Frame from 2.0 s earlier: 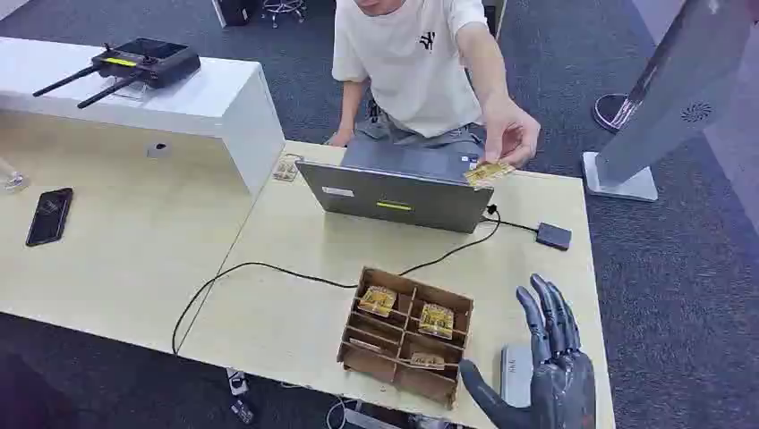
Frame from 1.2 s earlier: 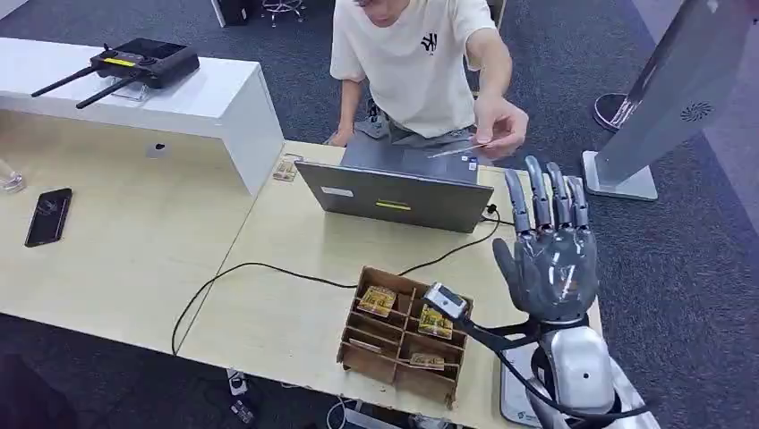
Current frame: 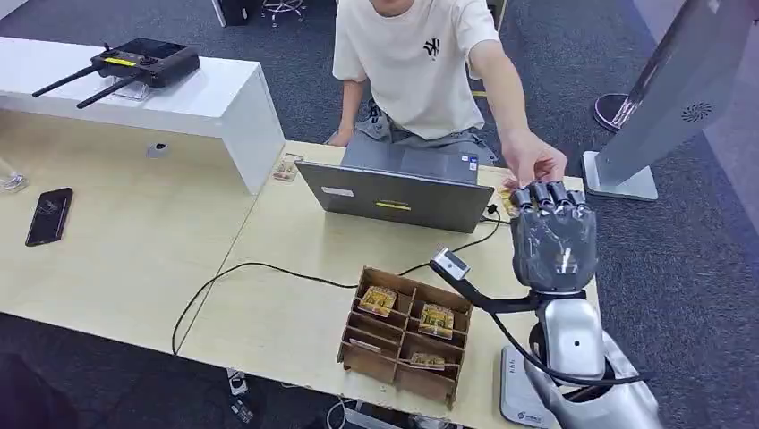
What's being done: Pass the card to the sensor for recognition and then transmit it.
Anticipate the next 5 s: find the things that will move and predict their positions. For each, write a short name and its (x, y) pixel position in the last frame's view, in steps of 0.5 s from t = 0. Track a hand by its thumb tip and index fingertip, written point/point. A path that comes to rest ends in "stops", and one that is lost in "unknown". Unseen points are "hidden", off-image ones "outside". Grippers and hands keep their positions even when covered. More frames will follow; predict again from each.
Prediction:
yellow and brown card: (519, 199) (529, 208) (539, 216) (579, 289) (566, 361) (532, 389) (519, 390) (520, 391) (527, 387) (548, 375) (561, 369)
robot hand: (518, 214)/(519, 193) (517, 216)/(520, 201) (525, 221)/(530, 208) (576, 294)/(588, 285) (570, 362)/(586, 358) (537, 388)/(554, 383) (522, 390)/(540, 384) (523, 390)/(540, 385) (530, 386)/(546, 382) (552, 376)/(568, 372) (564, 370)/(579, 366)
human hand on the right: (524, 186)/(540, 184) (494, 149)/(504, 154) (473, 146)/(483, 160) (475, 151)/(482, 166) (477, 152)/(483, 166) (478, 154)/(483, 167) (479, 155)/(483, 167) (481, 157)/(485, 167) (482, 158)/(488, 167) stops

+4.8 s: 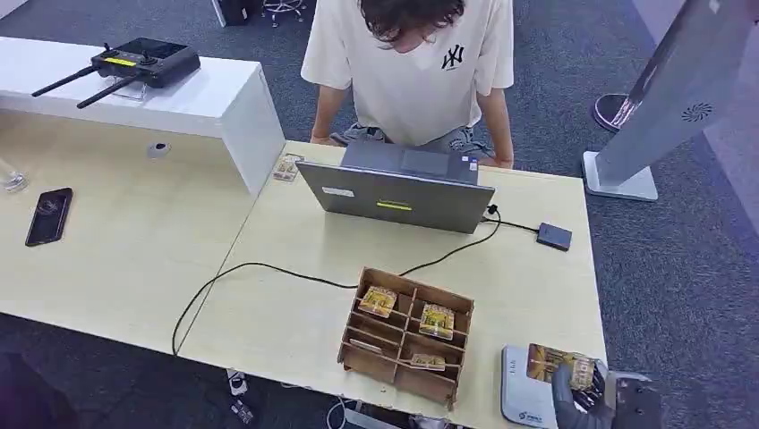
yellow and brown card: (561, 367) (562, 373) (555, 377) (549, 379) (544, 379) (538, 379) (533, 379) stops
robot hand: (565, 369)/(580, 364) (563, 374)/(578, 369) (556, 376)/(571, 372) (551, 378)/(565, 373) (546, 379)/(561, 373) (539, 379)/(554, 373) (533, 379)/(548, 373) stops

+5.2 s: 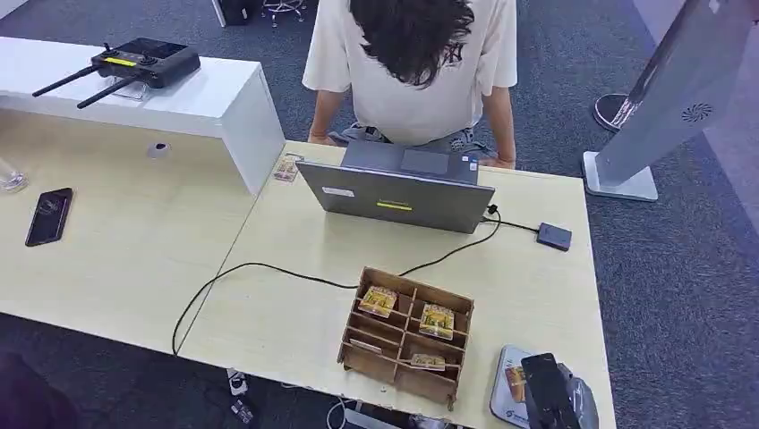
yellow and brown card: (533, 380) (533, 380) (534, 380) (534, 380) (534, 380) (543, 376) (565, 366) (587, 355) (575, 312) (553, 261) (515, 209)
robot hand: (531, 380)/(546, 371) (533, 380)/(546, 371) (534, 380)/(547, 371) (534, 380)/(547, 371) (534, 380)/(547, 371) (542, 376)/(555, 367) (562, 366)/(575, 358) (583, 355)/(596, 348) (571, 313)/(582, 303) (551, 263)/(558, 249) (513, 210)/(523, 197)
human hand on the right: (484, 161)/(492, 168) (484, 161)/(492, 168) (484, 161)/(492, 168) (484, 161)/(492, 168) (484, 161)/(492, 168) (483, 161)/(491, 168) (481, 159)/(488, 168) (479, 158)/(486, 168) (480, 137)/(482, 157) (480, 111)/(477, 143) (486, 133)/(489, 161)

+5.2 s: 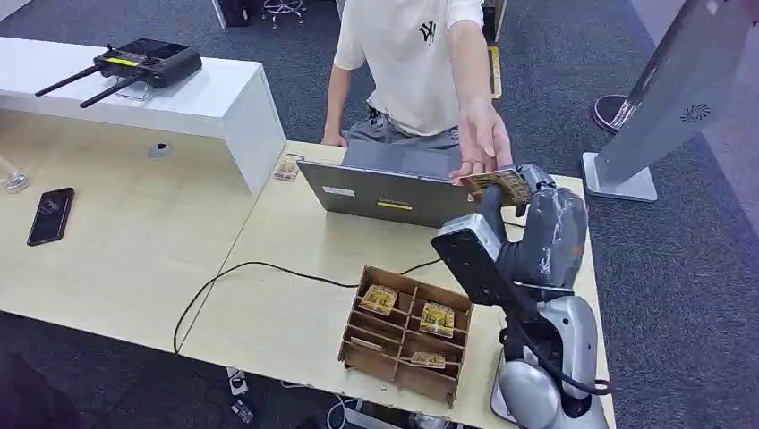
yellow and brown card: (496, 187) (480, 196) (477, 212) (531, 184) (534, 196) (530, 205) (532, 206) (533, 206) (532, 203) (527, 202) (523, 201)
robot hand: (493, 188)/(505, 177) (480, 197)/(492, 181) (465, 223)/(479, 181) (474, 236)/(507, 168) (471, 244)/(545, 177) (490, 315)/(575, 251) (462, 367)/(523, 292) (443, 366)/(444, 341) (433, 362)/(425, 350) (426, 370)/(424, 351) (425, 370)/(424, 355)
human hand on the right: (490, 154)/(498, 177) (478, 184)/(474, 200) (476, 197)/(489, 204) (538, 170)/(546, 175) (533, 190)/(545, 189) (523, 197)/(542, 195) (519, 199)/(538, 202) (521, 201)/(538, 202) (524, 200)/(537, 201) (522, 199)/(533, 200) (517, 198)/(531, 197)
human hand on the left: (346, 143)/(336, 152) (346, 143)/(336, 152) (346, 143)/(336, 152) (346, 143)/(336, 152) (346, 143)/(336, 152) (363, 141)/(352, 151) (411, 140)/(405, 158) (419, 137)/(415, 150) (363, 144)/(350, 151) (352, 145)/(338, 152) (353, 145)/(339, 152)

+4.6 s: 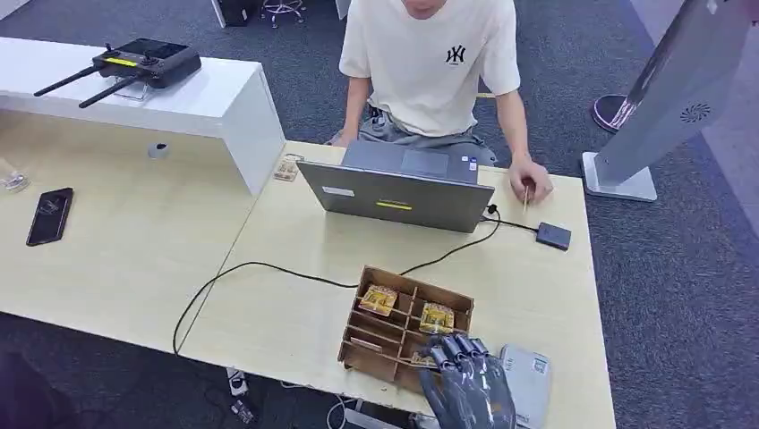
pale yellow picture card: (427, 361) (427, 361) hidden hidden hidden hidden (427, 361) (428, 361) (430, 360) (437, 356) (449, 348)
robot hand: (425, 372)/(423, 351) (426, 370)/(425, 356) (424, 369)/(422, 355) (421, 368)/(420, 354) (423, 370)/(423, 352) (425, 372)/(427, 349) (427, 374)/(431, 347) (430, 371)/(432, 349) (433, 366)/(433, 352) (440, 364)/(438, 351) (457, 362)/(452, 348)

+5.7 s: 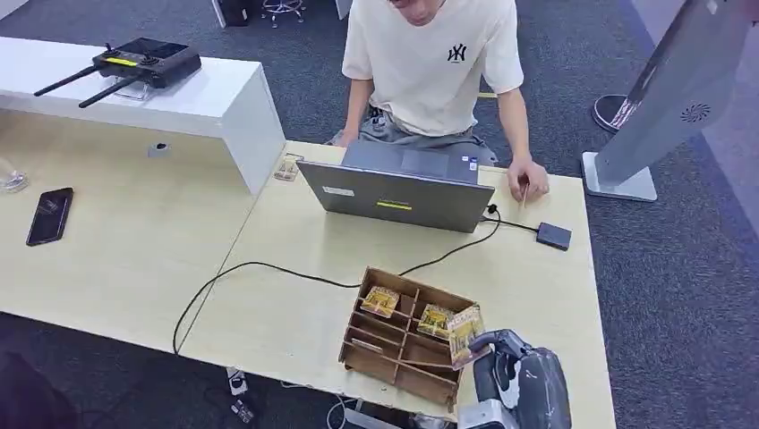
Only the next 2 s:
pale yellow picture card: (467, 337) (467, 314) (462, 236) (501, 194) (542, 169)
robot hand: (482, 359)/(472, 345) (485, 335)/(476, 320) (478, 255)/(469, 240) (502, 215)/(499, 201) (529, 194)/(530, 180)
human hand on the right: (518, 197)/(529, 197) (520, 195)/(536, 195) (483, 144)/(501, 161) (506, 150)/(523, 159) (538, 169)/(554, 166)

